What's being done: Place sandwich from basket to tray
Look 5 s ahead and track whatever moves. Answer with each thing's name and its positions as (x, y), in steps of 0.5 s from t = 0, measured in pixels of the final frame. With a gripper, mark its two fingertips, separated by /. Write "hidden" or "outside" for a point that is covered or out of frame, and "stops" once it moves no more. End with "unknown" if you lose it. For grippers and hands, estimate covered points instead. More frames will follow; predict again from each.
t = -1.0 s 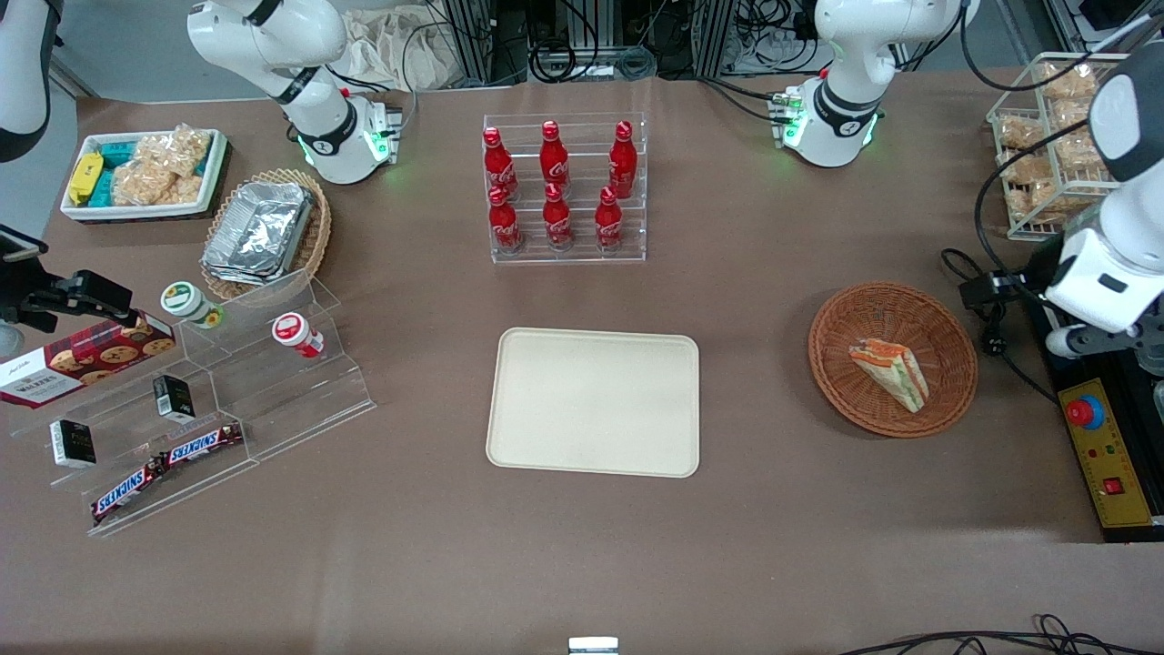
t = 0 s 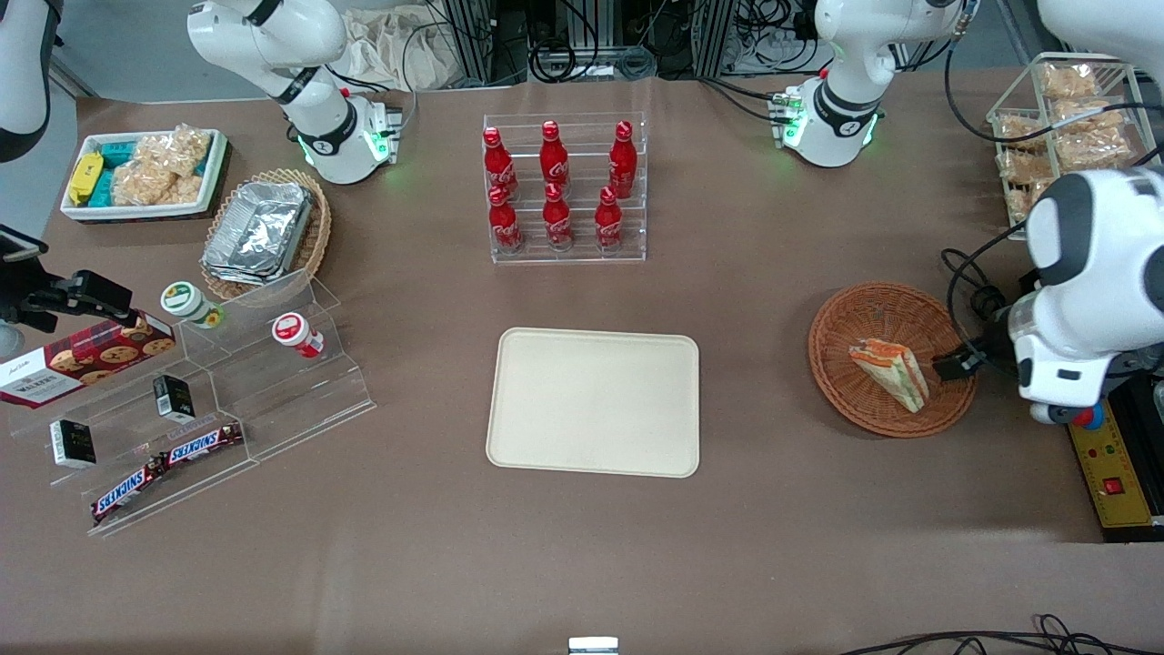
wrapped triangular sandwich: (891, 373) (891, 373) (891, 373) (891, 373) (893, 370) (961, 351) hidden hidden hidden (669, 413) (669, 413)
right gripper: (935, 360)/(942, 378) (907, 373)/(916, 387) (885, 373)/(894, 388) (874, 371)/(885, 386) (883, 365)/(895, 381) (952, 341)/(964, 360) (835, 362)/(853, 374) (681, 392)/(705, 394) (651, 405)/(676, 405) (655, 414)/(681, 414) (677, 382)/(707, 384)

